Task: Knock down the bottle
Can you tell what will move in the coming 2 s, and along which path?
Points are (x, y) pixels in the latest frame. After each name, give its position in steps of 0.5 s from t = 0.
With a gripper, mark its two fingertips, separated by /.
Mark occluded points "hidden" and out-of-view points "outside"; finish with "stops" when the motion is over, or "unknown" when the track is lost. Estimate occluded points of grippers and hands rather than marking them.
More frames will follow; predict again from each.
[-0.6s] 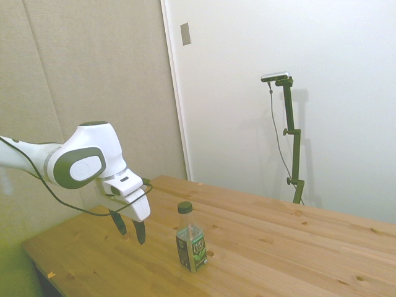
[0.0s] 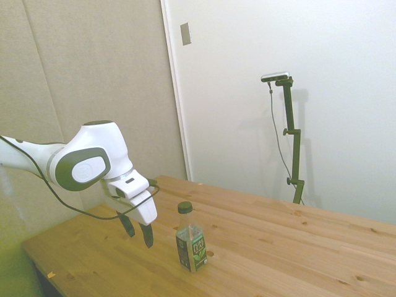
clear bottle with green label: (191, 239) (191, 239) (198, 237) (206, 234) (210, 232)
robot gripper: (150, 247)/(132, 237) (159, 238)/(148, 231) (177, 223)/(170, 219) (195, 209)/(191, 207) (205, 200)/(204, 199)

